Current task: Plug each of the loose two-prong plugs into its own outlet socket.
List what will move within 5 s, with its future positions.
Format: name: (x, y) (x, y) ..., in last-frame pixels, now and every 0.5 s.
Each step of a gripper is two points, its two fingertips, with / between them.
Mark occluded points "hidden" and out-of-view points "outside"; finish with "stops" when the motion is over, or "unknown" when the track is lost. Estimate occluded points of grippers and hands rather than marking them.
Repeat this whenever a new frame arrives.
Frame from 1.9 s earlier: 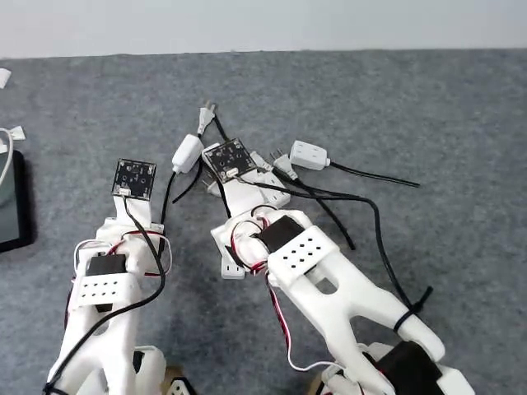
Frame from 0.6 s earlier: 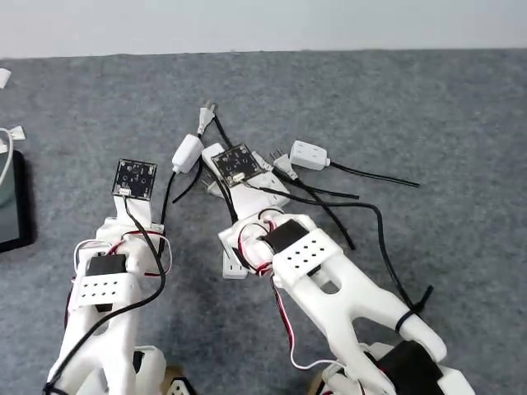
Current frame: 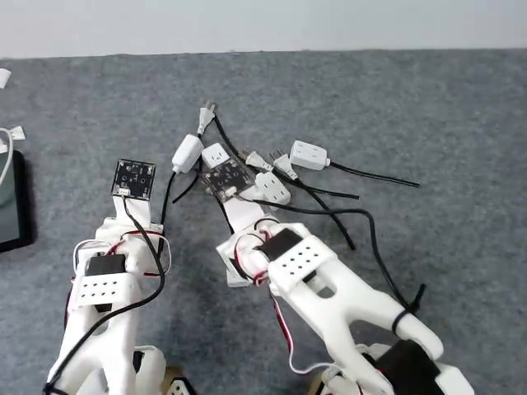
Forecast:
white outlet socket with black cord: (235, 244) (232, 250) (226, 260) (234, 232) (377, 227) (492, 222) hidden hidden (523, 313) stops
left gripper: (137, 219)/(147, 221) (135, 217)/(145, 219) (121, 219)/(131, 220) (101, 216)/(111, 216) (103, 207)/(113, 206) (107, 199)/(117, 199) (116, 197)/(126, 198) (112, 198)/(122, 198) (92, 202)/(102, 199) stops
right gripper: (230, 231)/(237, 227) (217, 233)/(225, 229) (210, 242)/(217, 237) (228, 221)/(236, 216) (372, 215)/(380, 215) (487, 210)/(495, 213) outside (473, 217)/(491, 225) (331, 166)/(352, 163) (296, 171)/(316, 166) (261, 177)/(280, 168)

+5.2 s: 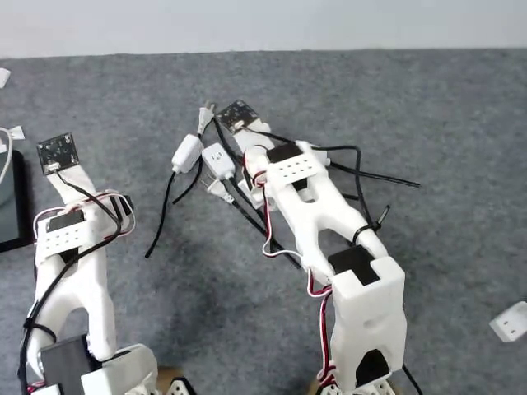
white outlet socket with black cord: (256, 171) (255, 172) (254, 174) (255, 174) (254, 174) (249, 181) (253, 178) (254, 171) (235, 201) (215, 232) (206, 244)
right gripper: (247, 179)/(266, 169) (252, 172)/(271, 162) (265, 169)/(283, 160) (275, 156)/(293, 148) (256, 174)/(273, 164) (247, 185)/(257, 179) (250, 180)/(258, 175) (252, 173)/(259, 168) (232, 202)/(241, 196) (211, 230)/(222, 225) (219, 227)/(232, 220)

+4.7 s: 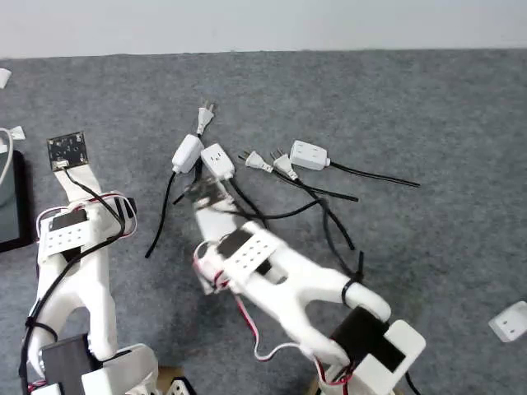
white two-prong plug with black cord: (310, 193) hidden hidden hidden hidden hidden (306, 177) (306, 177) (306, 177) (306, 177) (310, 179)
right gripper: (203, 242)/(214, 236) (229, 216)/(243, 210) (254, 191)/(272, 183) (262, 171)/(281, 162) (265, 158)/(283, 148) (266, 164)/(282, 153) (287, 174)/(303, 163) (323, 183)/(338, 172) (340, 194)/(355, 184) (331, 204)/(344, 196) (333, 205)/(340, 200)

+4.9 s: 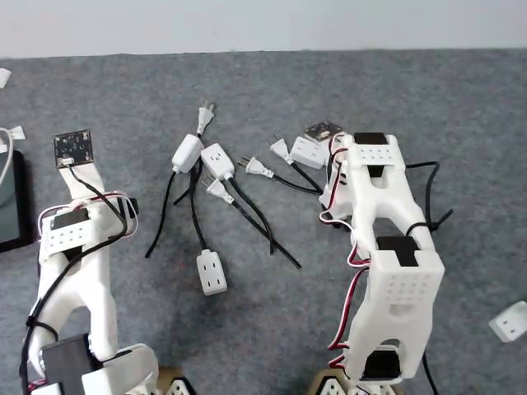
white two-prong plug with black cord: (306, 177) (327, 189) (347, 201) (364, 217) (363, 249) (362, 281) (366, 288) (369, 290) stops
right gripper: (329, 206)/(337, 201) (347, 203)/(354, 199) (364, 201)/(372, 197) (376, 205)/(384, 202) (364, 235)/(372, 231) (352, 264)/(361, 260) (384, 319)/(391, 313) (387, 323)/(394, 317) stops

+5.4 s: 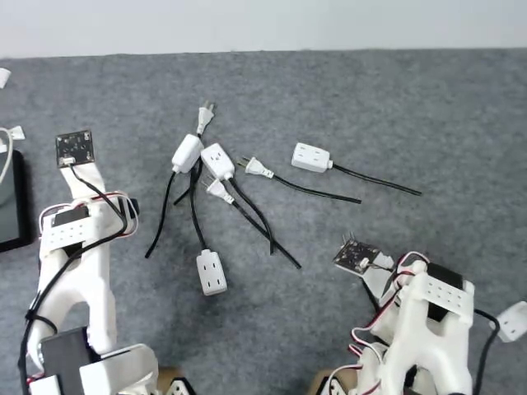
white two-prong plug with black cord: (369, 290) (357, 300) (366, 292) (366, 292) (366, 292) (366, 289) (364, 276) (363, 261) stops
right gripper: (382, 325)/(394, 313) (385, 324)/(399, 308) (414, 275)/(428, 258) (383, 276)/(398, 259) (345, 278)/(360, 263) (336, 271)/(350, 257) (338, 271)/(347, 257) (340, 267)/(341, 250) (334, 254)/(343, 243) (328, 238)/(348, 238) (350, 238)/(371, 246)

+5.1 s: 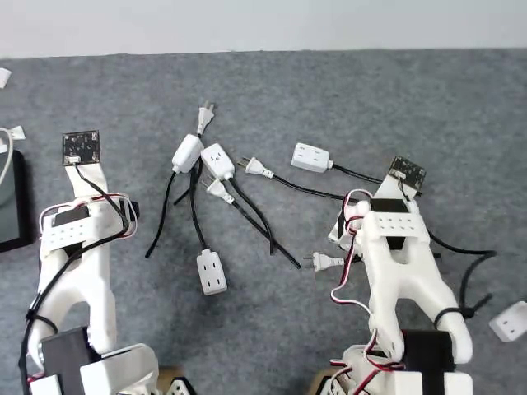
right gripper: (356, 239)/(376, 249) (357, 255)/(379, 263) (355, 244)/(377, 253) (363, 260)/(383, 267) (363, 253)/(382, 258) (347, 236)/(367, 237) (330, 250)/(349, 252) (329, 253)/(347, 256) (329, 255)/(346, 258) (332, 254)/(349, 258) (346, 258)/(362, 264)

